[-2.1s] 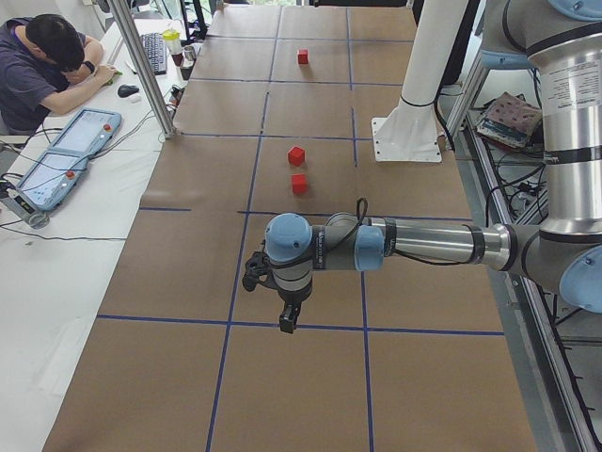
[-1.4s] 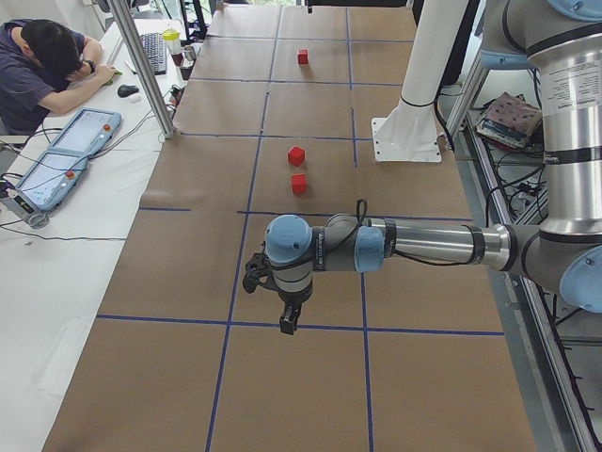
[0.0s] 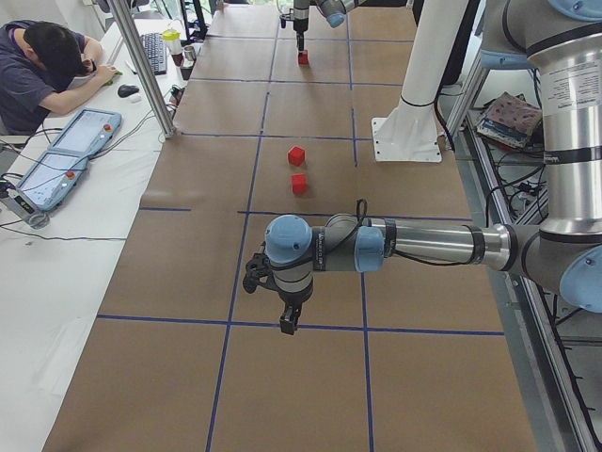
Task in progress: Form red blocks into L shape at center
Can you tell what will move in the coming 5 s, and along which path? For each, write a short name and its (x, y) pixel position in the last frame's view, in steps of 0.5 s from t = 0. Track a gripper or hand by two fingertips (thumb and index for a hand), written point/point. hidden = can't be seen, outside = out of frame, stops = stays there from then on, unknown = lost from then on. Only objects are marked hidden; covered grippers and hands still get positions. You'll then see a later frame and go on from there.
red cube: (303, 56) (302, 56) (302, 56) (295, 64) (296, 85) (301, 111) (305, 126) (307, 134) stops
robot's left gripper: (293, 327)/(304, 294) (294, 328)/(304, 295) (294, 328)/(304, 295) (294, 328)/(304, 295) (294, 328)/(304, 295) (294, 329)/(304, 295) (294, 329)/(304, 296) (294, 330)/(304, 297) (294, 330)/(304, 297) (293, 328)/(303, 295) (281, 317)/(294, 286)
robot's right gripper: (300, 60)/(299, 52) (303, 65)/(302, 57) (303, 64)/(301, 59) (295, 66)/(294, 62) (294, 92)/(293, 87) (301, 121)/(302, 114) (304, 139)/(305, 132) (307, 141)/(307, 133) (306, 141)/(307, 129) (293, 121)/(294, 108) (271, 83)/(271, 73)

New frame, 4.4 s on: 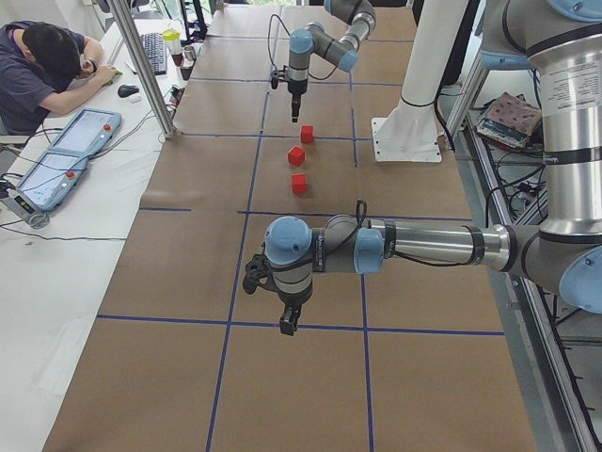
robot's left gripper: (293, 328)/(303, 295) (285, 320)/(297, 288) (253, 287)/(271, 259) (253, 245)/(268, 219) (266, 196)/(283, 176) (280, 166)/(294, 149) (293, 161)/(303, 146) (292, 159)/(300, 144) (291, 162)/(299, 147) (293, 164)/(300, 153) (293, 159)/(297, 150)
robot's right gripper: (295, 125)/(296, 112) (273, 88)/(273, 77) (268, 45)/(264, 36) (295, 15)/(289, 7) (314, 5)/outside stops

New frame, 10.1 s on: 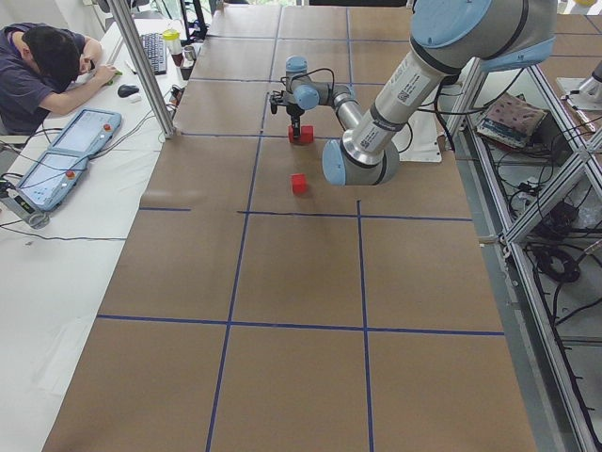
robot's left gripper: (296, 141)/(295, 132) (295, 141)/(295, 133) (296, 141)/(295, 133) (295, 141)/(295, 133) (295, 140)/(294, 128) (283, 136)/(285, 123) (282, 153)/(284, 137) (289, 172)/(288, 155) (294, 177)/(291, 161) (295, 181)/(291, 165) (295, 185)/(292, 169)

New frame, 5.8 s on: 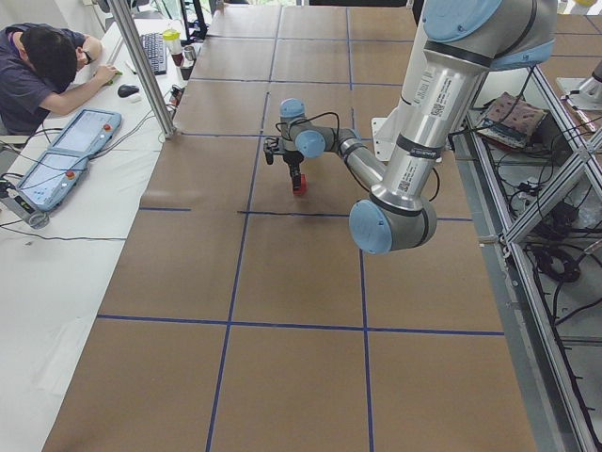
red cube: (299, 184) (297, 176) (294, 169) (292, 161) (288, 151) (286, 142) (292, 142) stops
robot's left gripper: (296, 191)/(293, 176) (296, 192)/(293, 183) (295, 187)/(292, 178) (293, 169)/(285, 161) (292, 156)/(280, 151) (296, 148)/(284, 147) (301, 148)/(289, 147) stops

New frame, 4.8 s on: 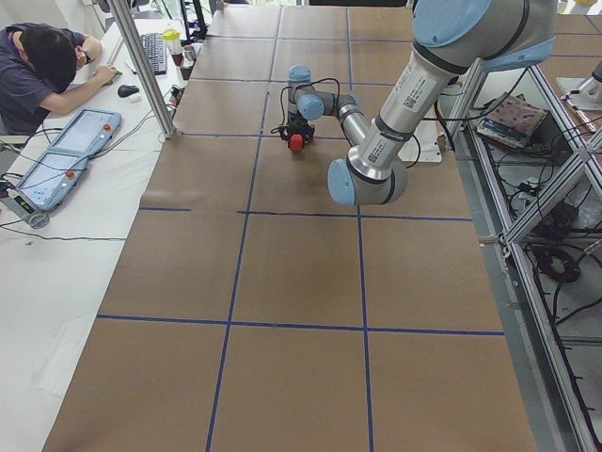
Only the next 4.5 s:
human hand on the left: (71, 57)/(66, 60) (70, 57)/(66, 59) (70, 56)/(65, 58) (70, 56)/(65, 58) (68, 52)/(64, 52) (67, 48)/(62, 47) stops
robot's left gripper: (302, 148)/(290, 148) (303, 148)/(291, 148) (303, 148)/(290, 148) (302, 148)/(290, 148) (302, 148)/(290, 148) (303, 144)/(287, 144) (306, 133)/(284, 131) (307, 130)/(289, 119) (287, 158)/(282, 140) (273, 210)/(281, 188)

